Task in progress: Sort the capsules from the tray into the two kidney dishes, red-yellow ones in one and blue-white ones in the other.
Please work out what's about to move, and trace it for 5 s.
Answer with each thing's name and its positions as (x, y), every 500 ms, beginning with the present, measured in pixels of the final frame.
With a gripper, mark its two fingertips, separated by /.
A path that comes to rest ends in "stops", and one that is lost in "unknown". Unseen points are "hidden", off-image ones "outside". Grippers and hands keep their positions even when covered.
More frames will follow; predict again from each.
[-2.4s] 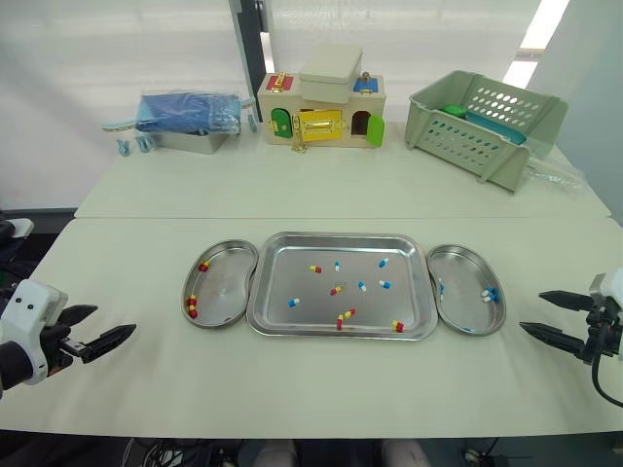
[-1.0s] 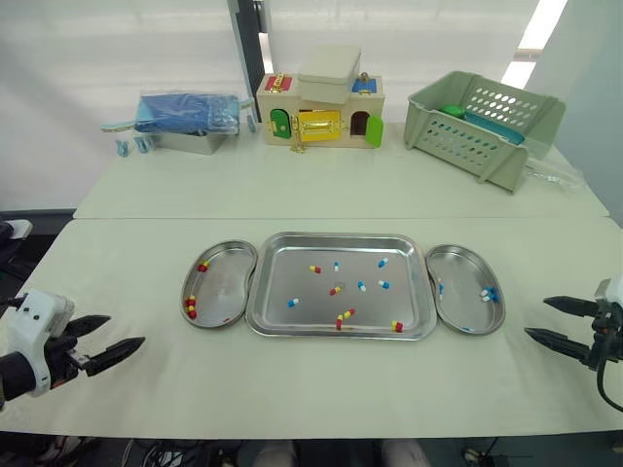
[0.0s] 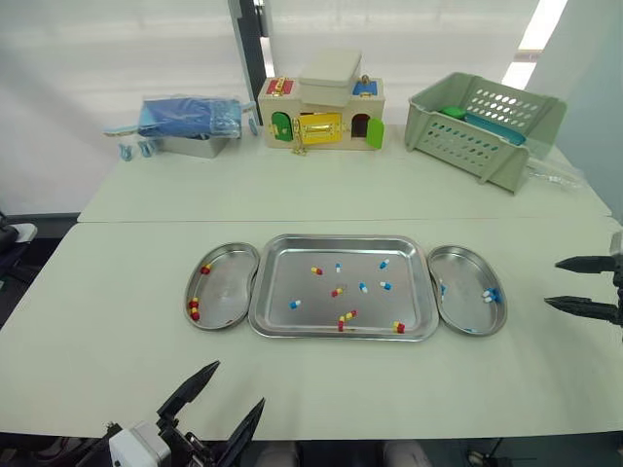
blue-white capsule: (295, 305) (295, 304) (294, 304) (291, 304) (290, 304) (289, 305) (335, 277) (448, 283) (447, 290) (447, 296) (446, 299)
left gripper: (220, 361)/(265, 397) (213, 360)/(258, 392) (209, 356)/(254, 389) (207, 355)/(253, 386) (207, 356)/(253, 386) (206, 356)/(252, 386) (230, 352)/(270, 394) (260, 349)/(290, 405) (219, 335)/(252, 382) (178, 320)/(214, 360) (121, 328)/(158, 362)
right gripper: (554, 265)/(543, 300) (425, 230)/(431, 276) (304, 265)/(316, 308) (284, 285)/(290, 309) (285, 293)/(288, 309) (286, 300)/(287, 308) (332, 274)/(333, 280) (446, 280)/(447, 286) (476, 292)/(471, 311) (506, 304)/(495, 336) (516, 324)/(503, 364)

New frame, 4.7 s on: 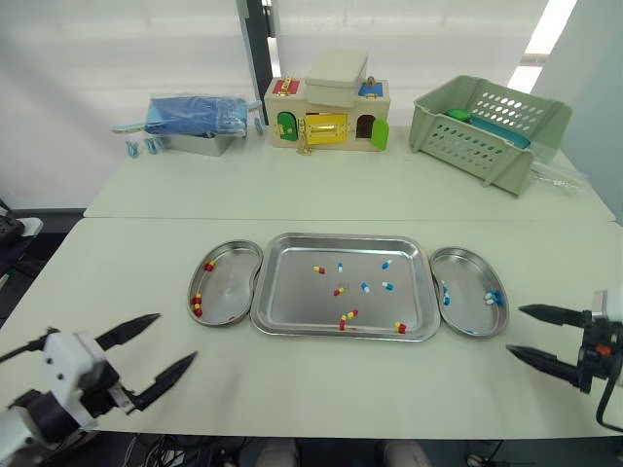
red-yellow capsule: (319, 270) (317, 270) (318, 270) (322, 270) (319, 270) (315, 270) (315, 270) (315, 271) (301, 269) (244, 261) (219, 274)
left gripper: (162, 314)/(199, 351) (94, 337)/(131, 369) (107, 334)/(138, 370) (192, 273)/(211, 317) (249, 262)/(261, 303) (306, 250)/(310, 288) (319, 259)/(320, 280) (321, 270)/(320, 276) (306, 268)/(305, 274) (248, 258)/(247, 263) (224, 272)/(222, 277)
right gripper: (518, 308)/(505, 345) (514, 334)/(502, 377) (512, 341)/(501, 384) (487, 341)/(474, 384) (475, 342)/(458, 384) (463, 344)/(442, 384) (457, 341)/(435, 380) (453, 337)/(430, 375) (449, 336)/(427, 376) (432, 342)/(417, 391) (425, 339)/(411, 389)

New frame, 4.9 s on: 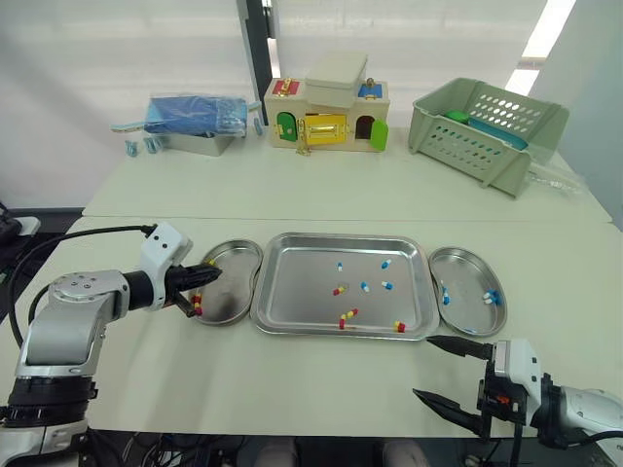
red-yellow capsule: (217, 272) (227, 276) (229, 263) (228, 265) (230, 264) (232, 264) hidden hidden (236, 262) hidden hidden
left gripper: (222, 270)/(220, 275) (229, 275)/(232, 283) (213, 263)/(239, 285) (180, 267)/(208, 295) (114, 313)/(149, 342) (113, 328)/(147, 359) (210, 298)/(232, 334) (284, 274)/(298, 312) (317, 268)/(327, 299) (331, 275)/(337, 296) (337, 282)/(343, 299)
right gripper: (425, 339)/(412, 389) (423, 342)/(409, 391) (427, 343)/(412, 391) (453, 335)/(438, 381) (501, 318)/(487, 357) (518, 316)/(504, 354) (486, 335)/(473, 379) (459, 345)/(443, 390) (446, 343)/(426, 383) (444, 342)/(423, 381) (440, 341)/(419, 379)

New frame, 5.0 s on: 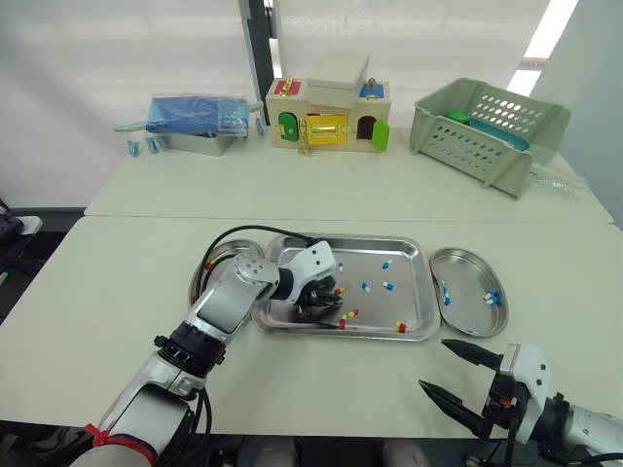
red-yellow capsule: (339, 291) (341, 290) (320, 282) (247, 277) (216, 279) (208, 291) (203, 298) (204, 297) (206, 296) (205, 297) hidden
left gripper: (337, 282)/(343, 299) (340, 288)/(341, 294) (320, 280)/(319, 286) (249, 277)/(247, 282) (218, 275)/(220, 283) (211, 269)/(232, 285) (206, 269)/(238, 290) (182, 286)/(215, 309) (128, 311)/(162, 341) (144, 312)/(173, 350) (246, 294)/(260, 336)
right gripper: (440, 341)/(419, 379) (440, 341)/(419, 379) (436, 345)/(416, 388) (424, 348)/(412, 400) (418, 341)/(409, 393) (418, 341)/(409, 393) (420, 343)/(410, 395) (435, 342)/(426, 391) (469, 333)/(460, 376) (479, 337)/(472, 380) (442, 343)/(436, 392)

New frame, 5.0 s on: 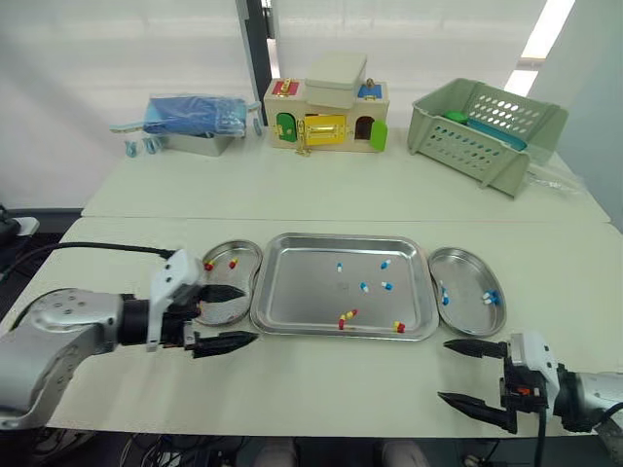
red-yellow capsule: (342, 322) (343, 322) (343, 322) (343, 322) (343, 322) (343, 322) (342, 322) (342, 320) (343, 318) (326, 304) (305, 287)
left gripper: (246, 294)/(260, 336) (309, 284)/(317, 324) (343, 272)/(343, 310) (347, 294)/(344, 324) (349, 297)/(346, 328) (349, 297)/(345, 328) (348, 297)/(344, 328) (346, 301)/(344, 327) (346, 308)/(344, 325) (329, 297)/(329, 310) (309, 282)/(310, 293)
right gripper: (442, 343)/(436, 392) (422, 341)/(412, 389) (421, 341)/(407, 388) (422, 345)/(408, 391) (422, 348)/(407, 395) (420, 344)/(405, 390) (420, 340)/(403, 386) (419, 339)/(403, 383) (419, 339)/(402, 382) (416, 341)/(400, 387) (412, 343)/(398, 392)

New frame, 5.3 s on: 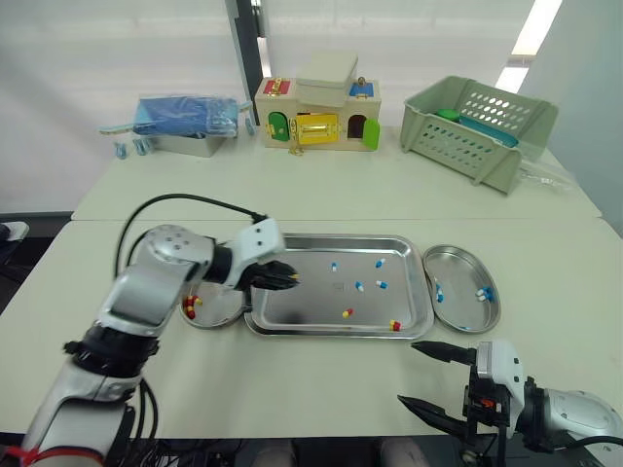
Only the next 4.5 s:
red-yellow capsule: (197, 300) (202, 298) (202, 298) hidden (208, 295) (205, 296) (204, 297) (205, 297) (203, 297) (201, 298)
red-yellow capsule: (292, 277) (220, 267) (216, 271) (215, 279) (219, 280) (220, 280) (219, 281) stops
left gripper: (297, 272)/(299, 283) (221, 262)/(230, 270) (217, 261)/(233, 272) (202, 258)/(230, 279) (146, 276)/(181, 305) (91, 302)/(130, 331) (120, 326)/(155, 362) (190, 349)/(221, 398) (216, 353)/(255, 397) (217, 350)/(259, 389)
right gripper: (410, 344)/(397, 395) (402, 337)/(393, 389) (402, 342)/(392, 394) (412, 334)/(402, 384) (461, 329)/(451, 373) (521, 322)/(508, 358) (523, 299)/(513, 333) (461, 266)/(453, 299) (380, 253)/(355, 278) (350, 253)/(325, 279)

